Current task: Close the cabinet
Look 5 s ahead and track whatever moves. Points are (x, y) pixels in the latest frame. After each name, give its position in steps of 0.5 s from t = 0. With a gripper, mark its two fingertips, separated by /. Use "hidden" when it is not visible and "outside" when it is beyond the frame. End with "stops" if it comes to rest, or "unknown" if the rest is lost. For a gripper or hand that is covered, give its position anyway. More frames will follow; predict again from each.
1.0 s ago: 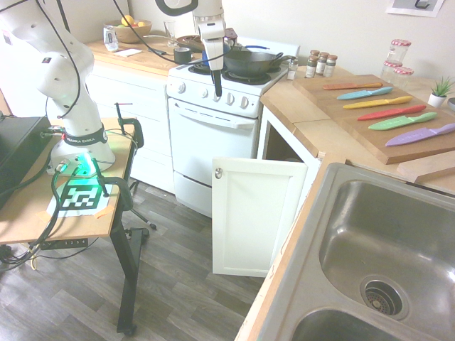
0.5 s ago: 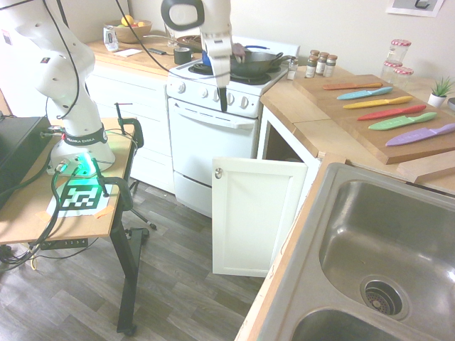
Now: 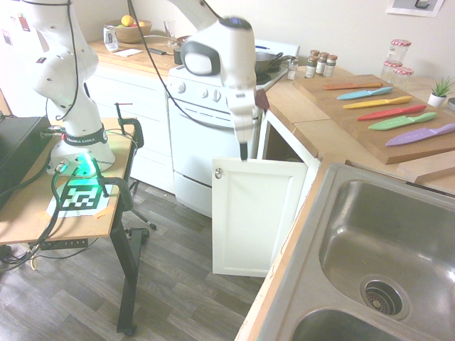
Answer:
white cabinet door: (252, 217) (252, 217) (252, 217) (252, 217) (252, 217) (252, 217) (252, 216) (254, 213) (259, 206) (266, 200) (271, 197)
gripper: (245, 161)/(243, 144) (259, 190)/(255, 171) (263, 194)/(258, 176) (264, 193)/(259, 176) (262, 188)/(260, 180) (260, 184)/(260, 183) (255, 180)/(255, 180) (244, 169)/(244, 169) (245, 155)/(245, 155) (256, 141)/(256, 141) (263, 140)/(263, 140)

